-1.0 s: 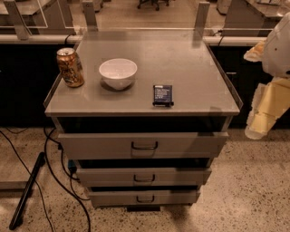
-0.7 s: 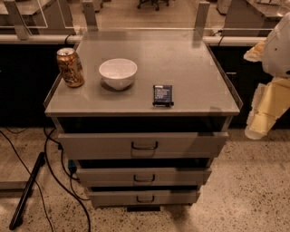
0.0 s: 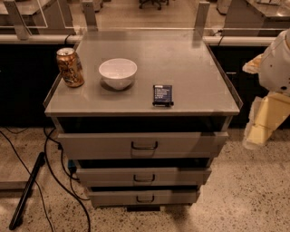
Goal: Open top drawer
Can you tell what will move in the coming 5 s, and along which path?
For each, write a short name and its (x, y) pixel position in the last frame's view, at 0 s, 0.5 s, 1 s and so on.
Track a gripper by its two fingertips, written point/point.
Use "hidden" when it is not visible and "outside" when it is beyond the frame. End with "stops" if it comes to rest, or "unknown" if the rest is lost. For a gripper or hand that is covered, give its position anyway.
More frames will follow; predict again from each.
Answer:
robot gripper: (243, 68)/(249, 147) (239, 90)/(245, 163) (235, 112)/(241, 179) (231, 118)/(238, 186) (227, 124)/(235, 193) (222, 127)/(230, 195) (217, 130)/(226, 198) (212, 132)/(221, 199) (210, 132)/(217, 197) (206, 130)/(212, 193) (202, 127)/(207, 187)

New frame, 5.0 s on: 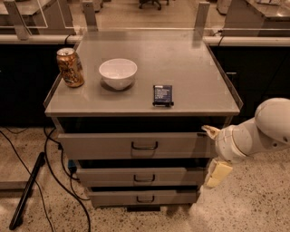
gray top drawer: (143, 143) (143, 143) (143, 143) (143, 143) (143, 143) (143, 143) (143, 143) (143, 146) (143, 150) (143, 153) (143, 159)
robot gripper: (202, 127)/(207, 187) (200, 126)/(204, 184) (198, 125)/(203, 181) (197, 125)/(202, 179) (195, 126)/(203, 179) (194, 128)/(203, 179) (194, 129)/(206, 180) (195, 132)/(211, 182) (196, 137)/(217, 186) (197, 141)/(221, 189) (202, 149)/(229, 197)

